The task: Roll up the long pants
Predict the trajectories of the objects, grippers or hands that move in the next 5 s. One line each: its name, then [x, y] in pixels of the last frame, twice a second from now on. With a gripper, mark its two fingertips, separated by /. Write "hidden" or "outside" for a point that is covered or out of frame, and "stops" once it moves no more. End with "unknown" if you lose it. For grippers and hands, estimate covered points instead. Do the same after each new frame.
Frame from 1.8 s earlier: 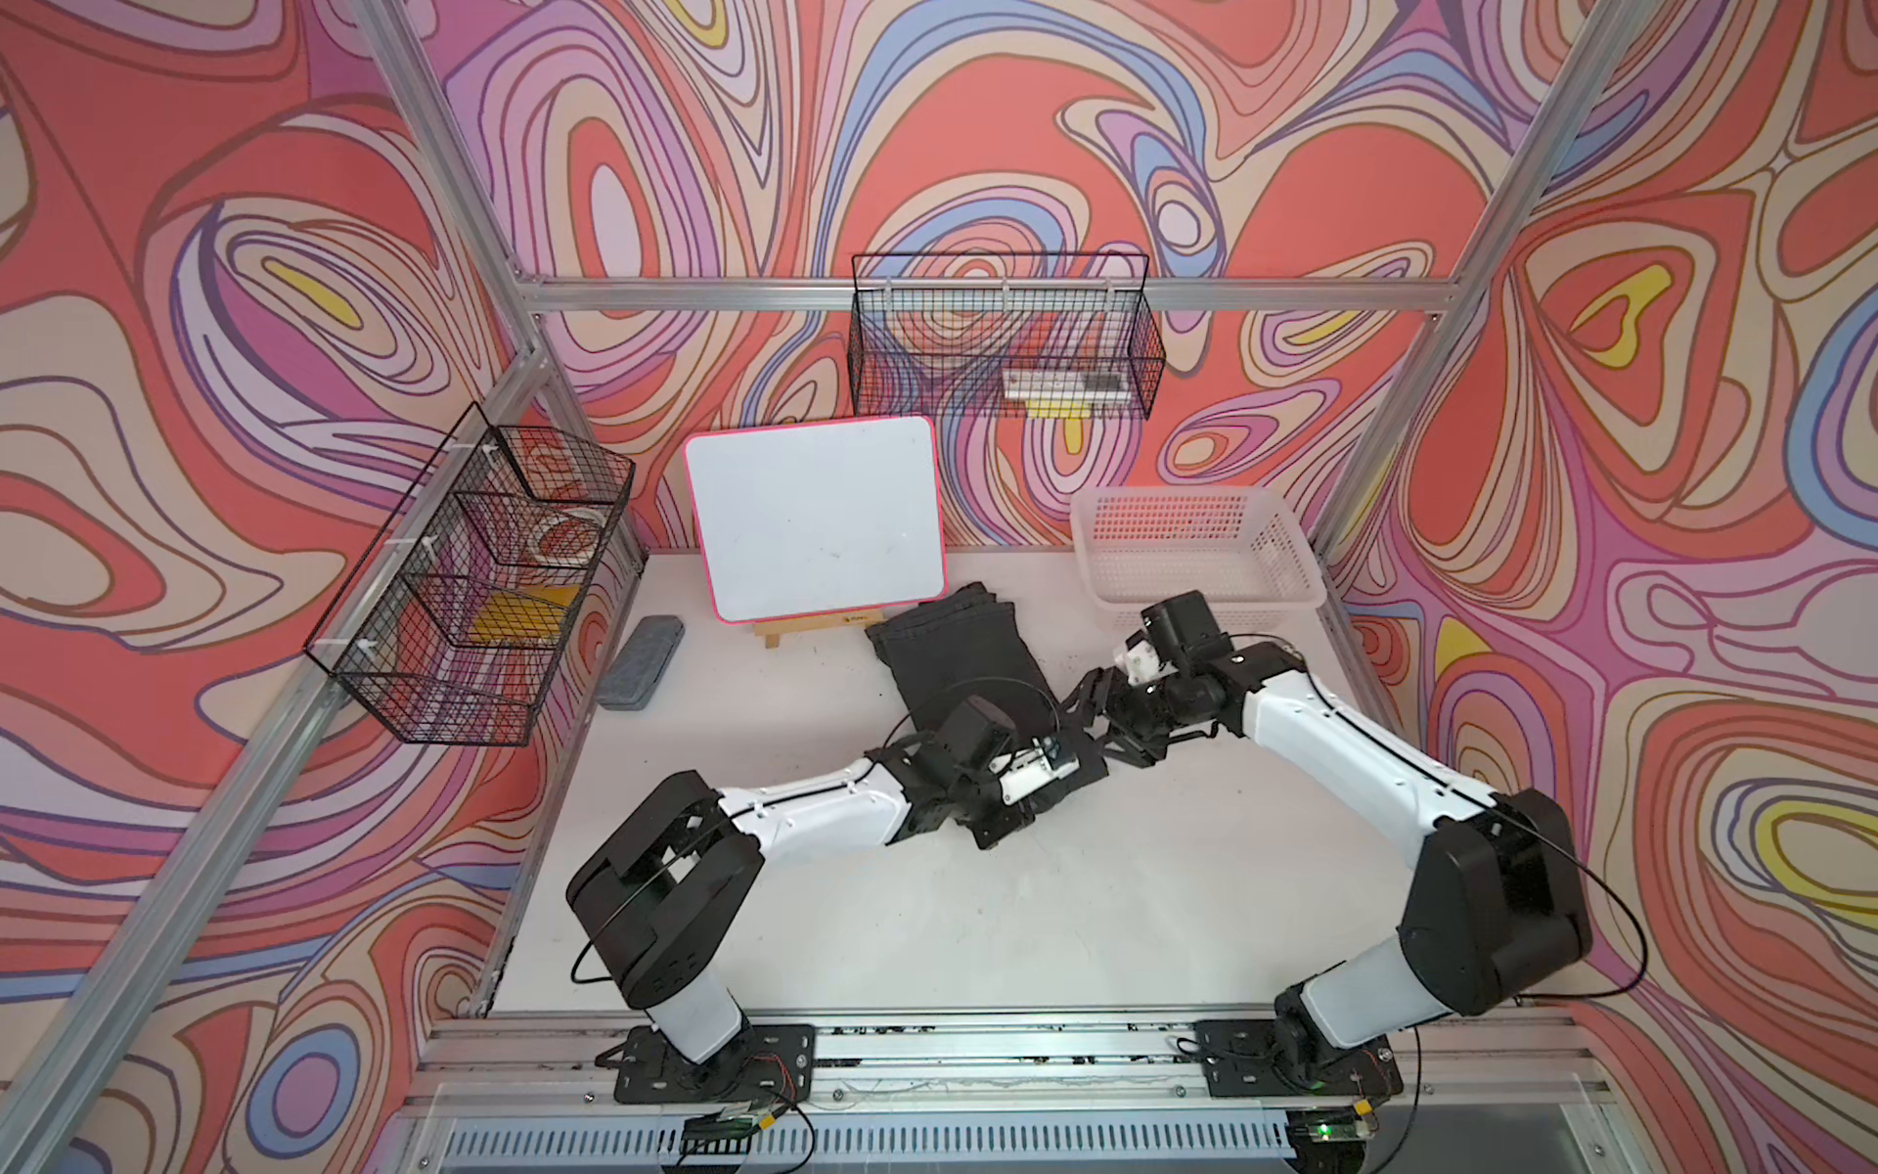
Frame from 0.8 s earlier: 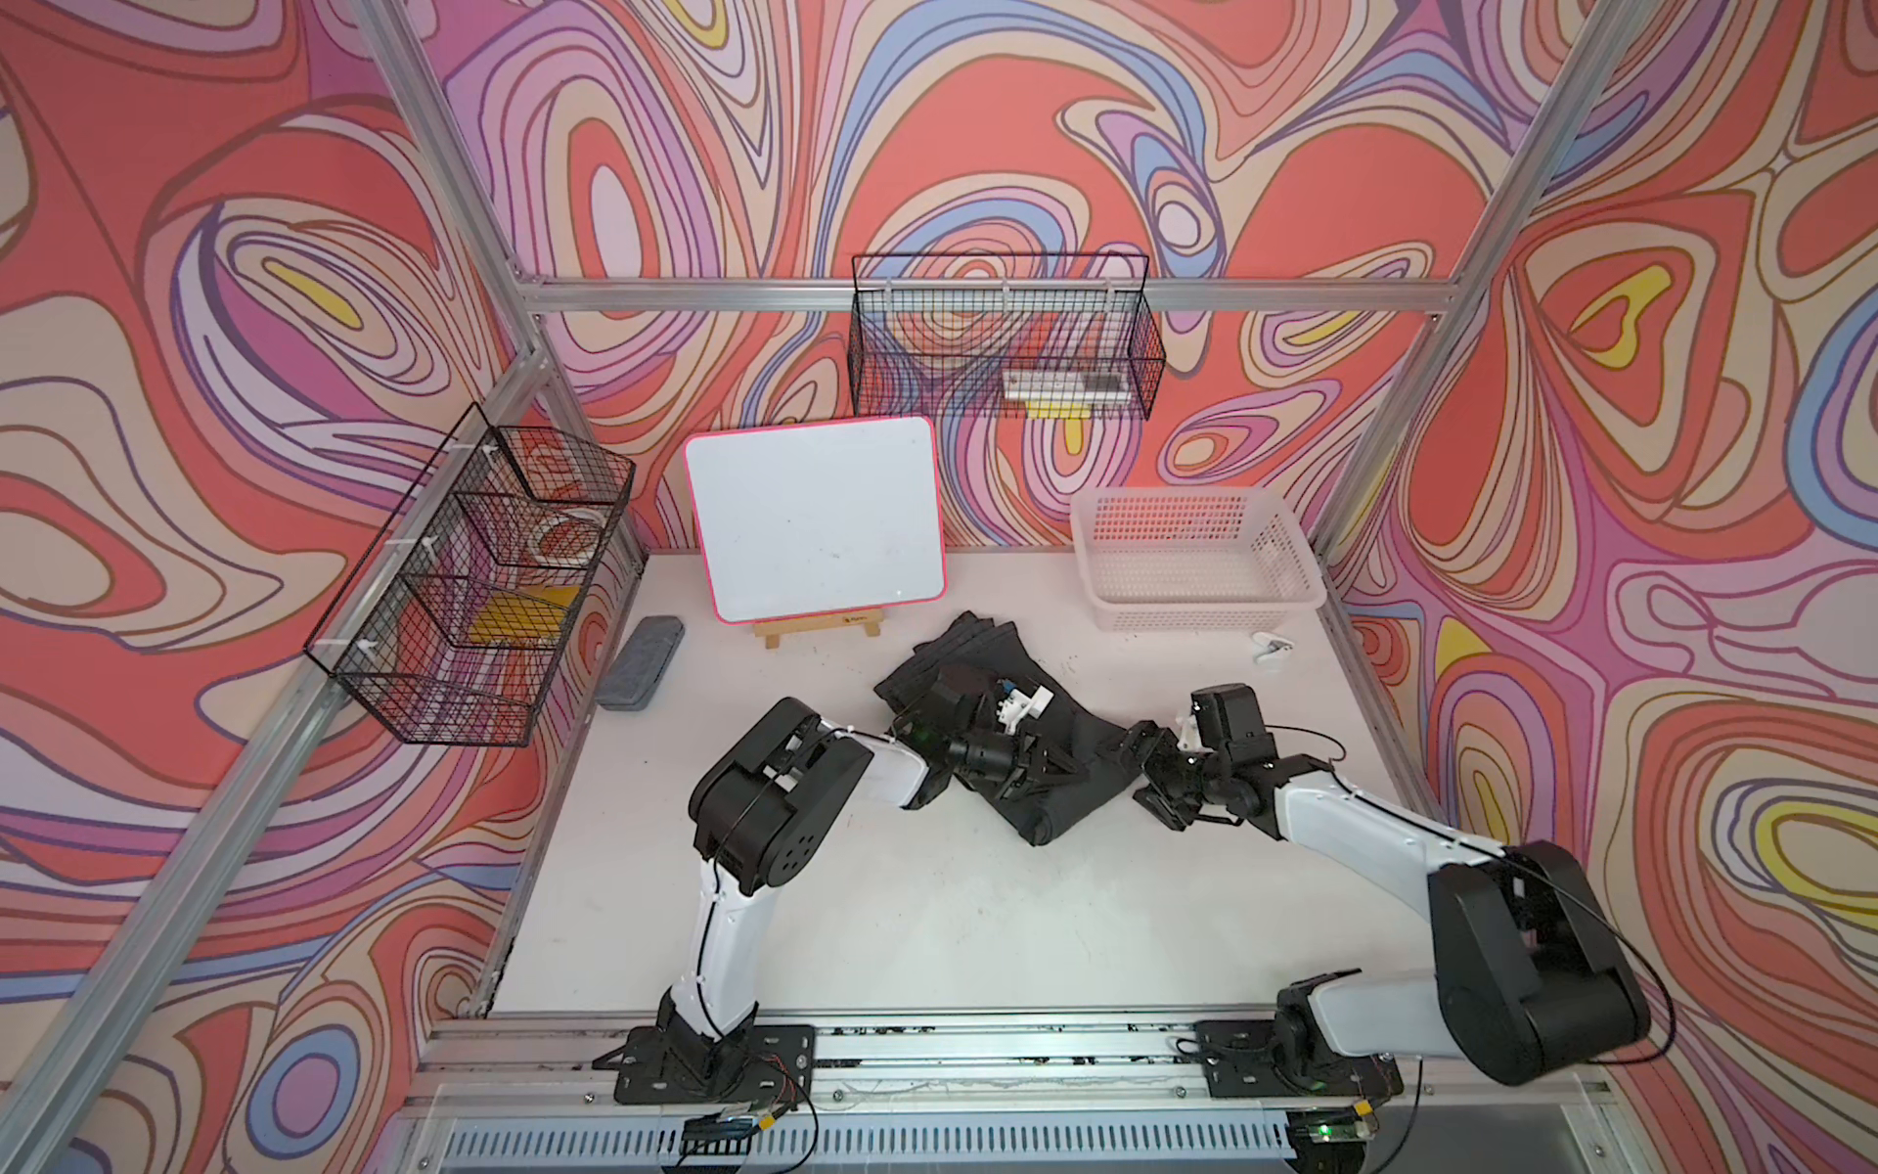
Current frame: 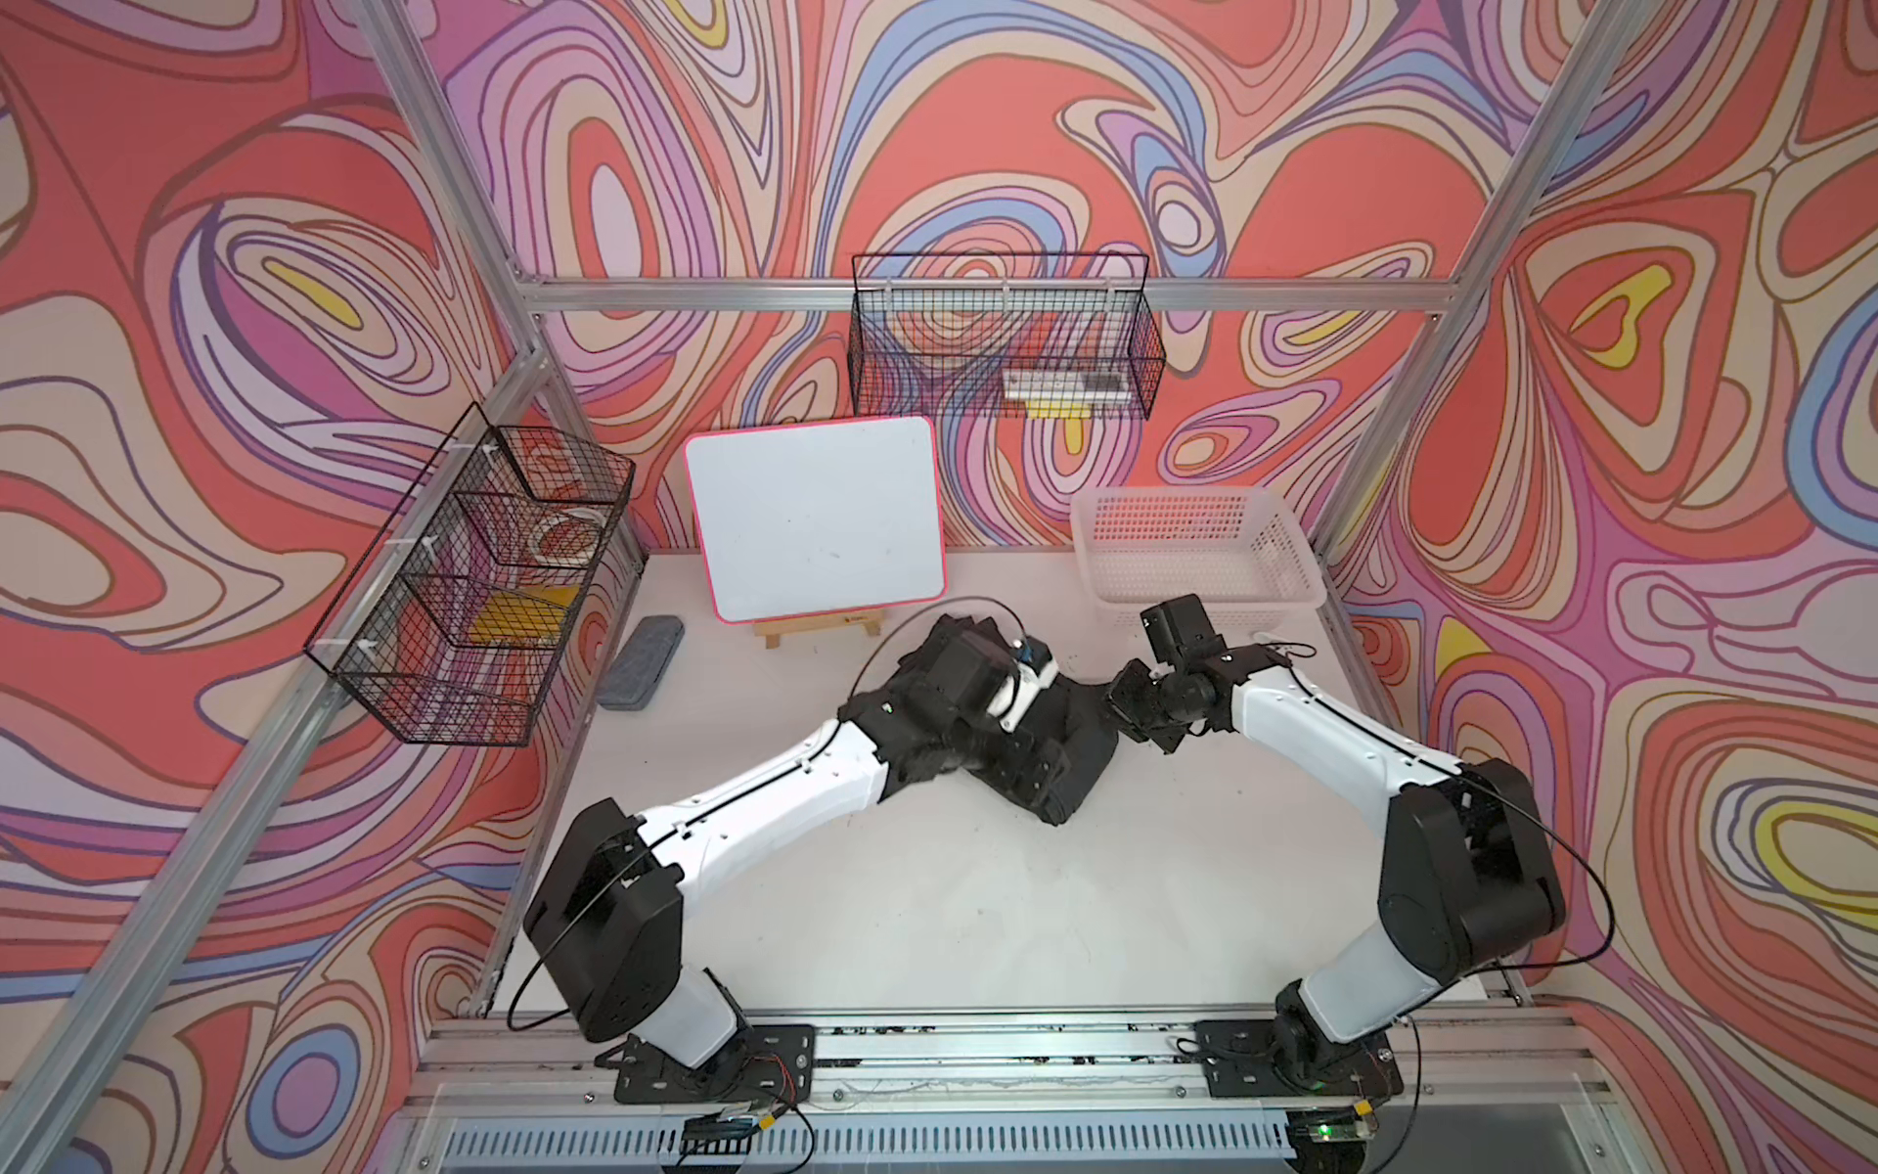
dark grey long pants: [995, 716] [980, 704] [978, 704] [980, 717] [1003, 750] [985, 745] [965, 734] [950, 727] [945, 709] [965, 725] [959, 734]
robot's left gripper: [1005, 729]/[1066, 768] [1043, 764]/[1082, 834] [1038, 767]/[1048, 790] [1027, 755]/[1032, 760] [1047, 786]/[1051, 786] [1009, 784]/[1036, 788] [969, 781]/[1023, 842] [986, 779]/[1006, 822] [960, 780]/[964, 782] [992, 795]/[995, 794] [976, 799]/[1010, 789]
robot's right gripper: [1109, 718]/[1111, 721] [1086, 713]/[1089, 715] [1074, 722]/[1077, 724] [1081, 653]/[1126, 687] [1068, 726]/[1115, 770] [1046, 747]/[1054, 752] [1025, 730]/[1034, 735] [1022, 731]/[1034, 737] [997, 704]/[1050, 734] [1010, 719]/[1062, 755] [993, 719]/[998, 722]

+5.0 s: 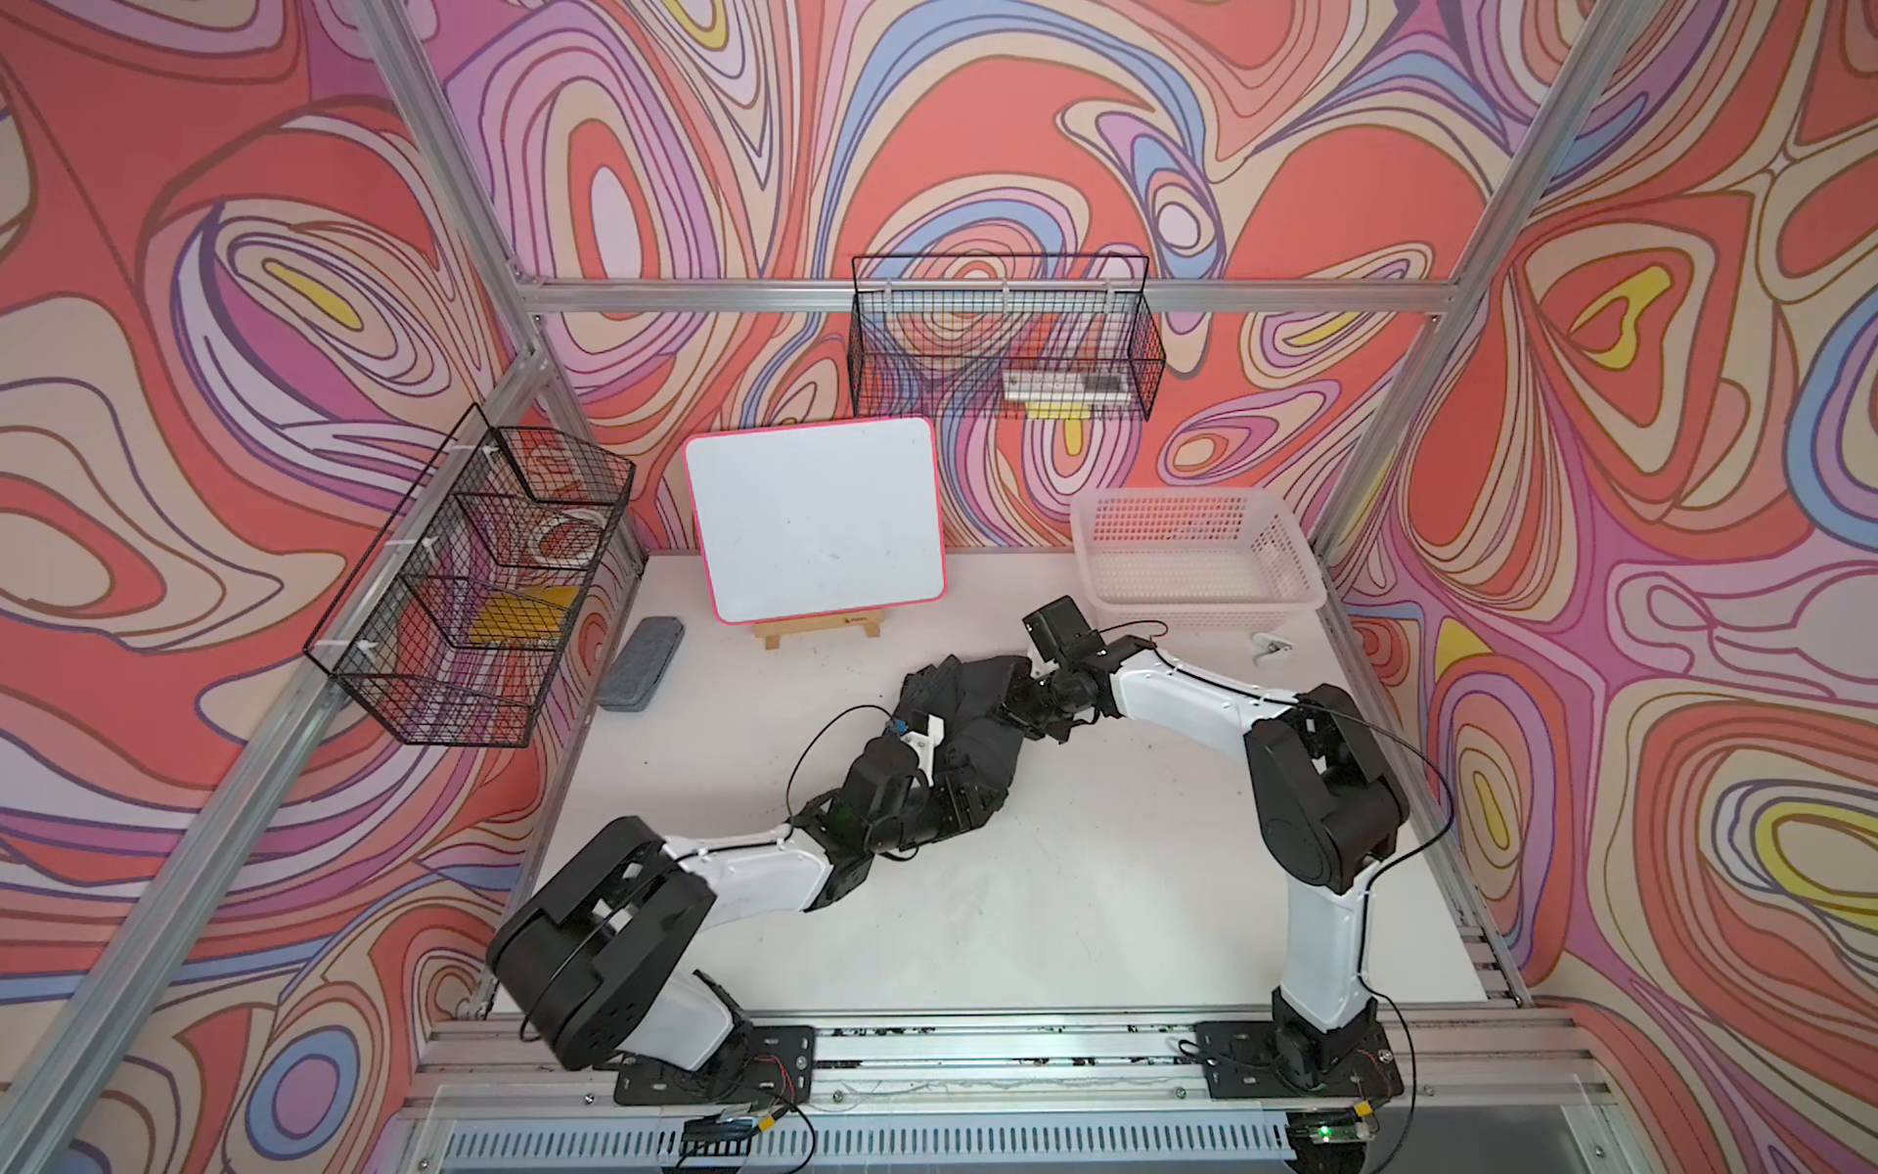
dark grey long pants: [959, 734] [951, 736] [951, 737] [962, 718] [978, 732] [972, 739] [975, 694] [1099, 560] [1159, 517] [1207, 557] [1221, 584]
white plastic basket: [1194, 555] [1194, 555] [1194, 555] [1194, 555] [1194, 555] [1194, 555] [1194, 555] [1194, 555] [1194, 555] [1214, 568] [1230, 584]
robot's left gripper: [981, 801]/[1006, 791] [924, 765]/[993, 806] [965, 754]/[1004, 806] [940, 769]/[946, 772] [979, 788]/[986, 787] [982, 793]/[988, 791] [929, 745]/[996, 749] [835, 706]/[913, 708] [841, 713]/[917, 715] stops
robot's right gripper: [993, 720]/[1000, 724] [1000, 718]/[1012, 723] [994, 724]/[1007, 729] [968, 703]/[1028, 731] [986, 718]/[1037, 751] [953, 730]/[995, 757] [962, 708]/[980, 714] [1091, 536]/[1107, 545] [1171, 487]/[1181, 499] [1217, 572]/[1232, 584] [1204, 588]/[1261, 610]

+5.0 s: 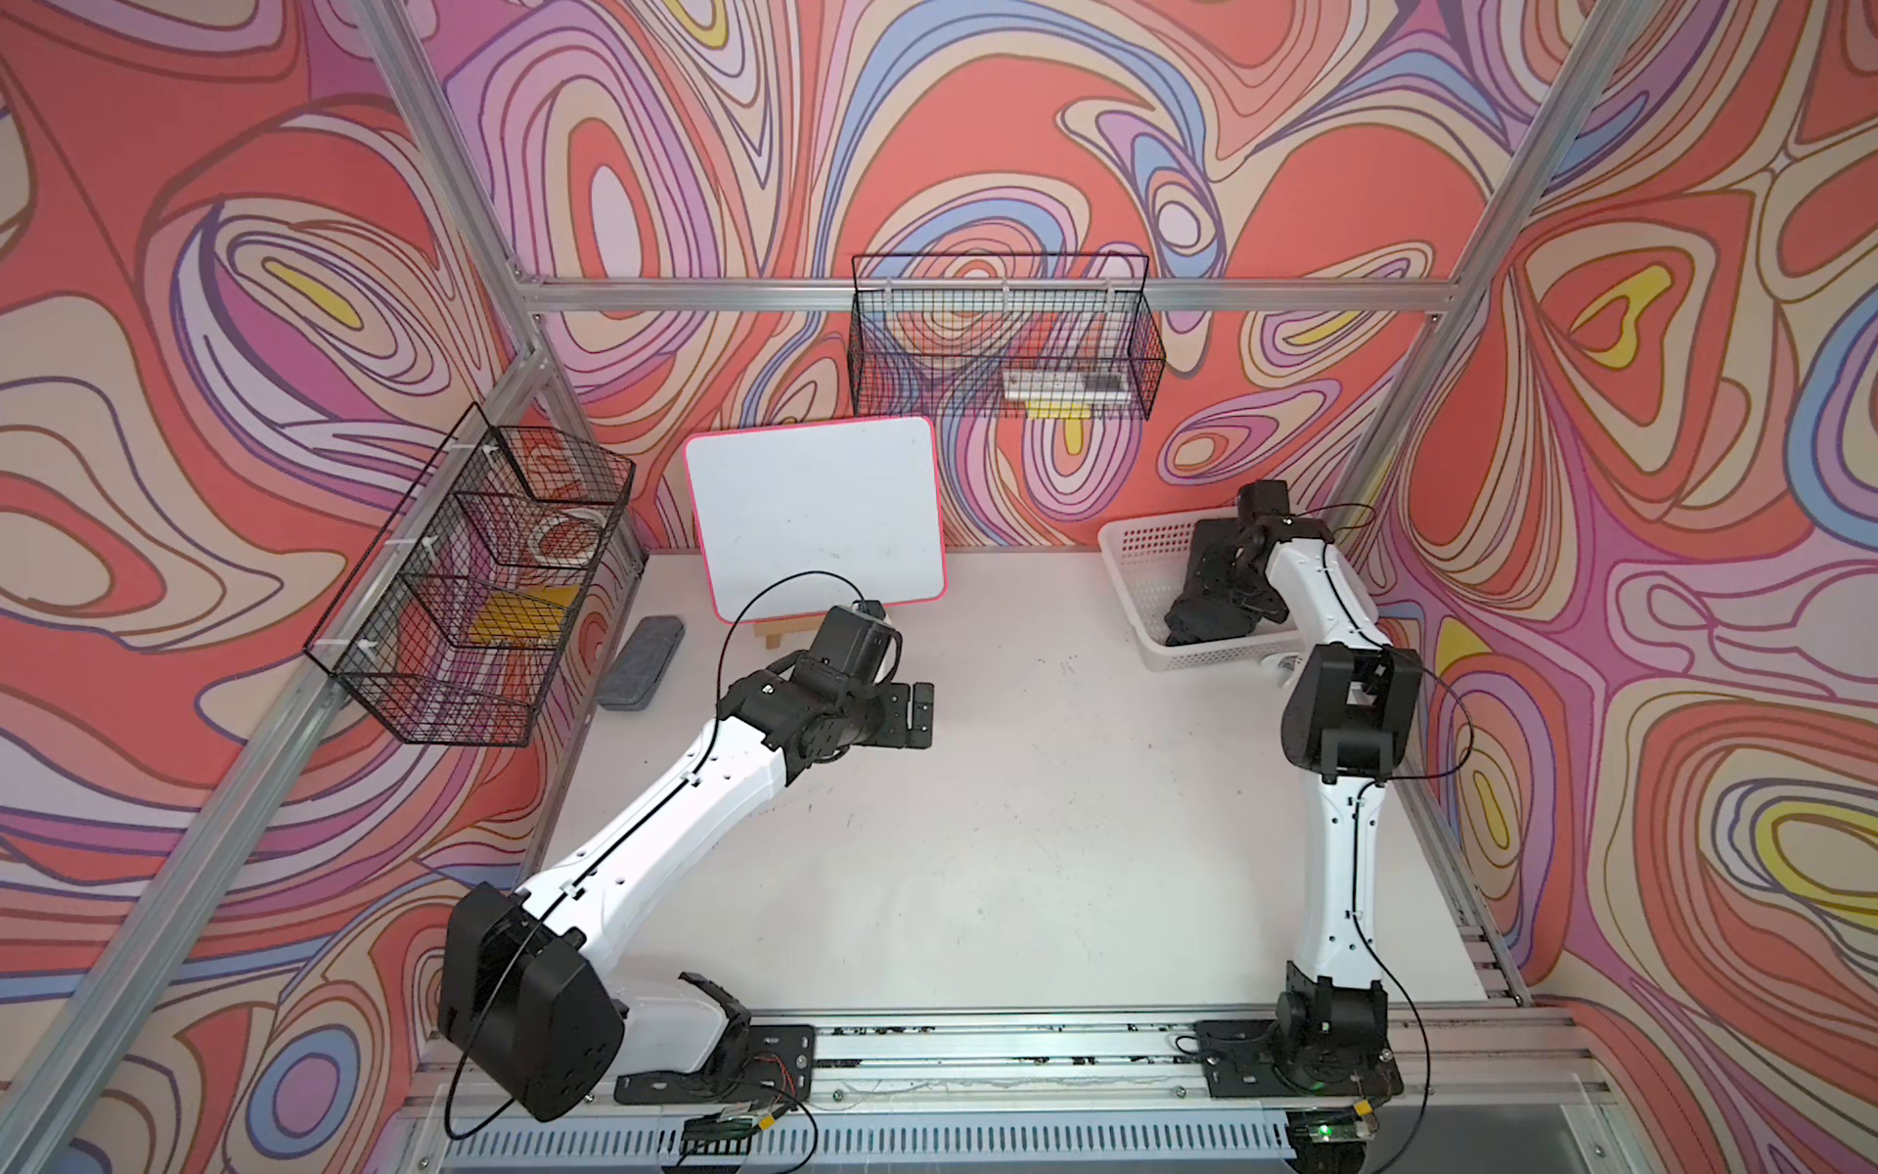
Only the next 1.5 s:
robot's left gripper: [854, 708]/[929, 712] [822, 685]/[898, 685] [693, 704]/[773, 697] [726, 743]/[795, 741]
robot's right gripper: [1204, 588]/[1261, 610] [1242, 511]/[1307, 539] [1253, 622]/[1329, 648] [1195, 708]/[1265, 717]

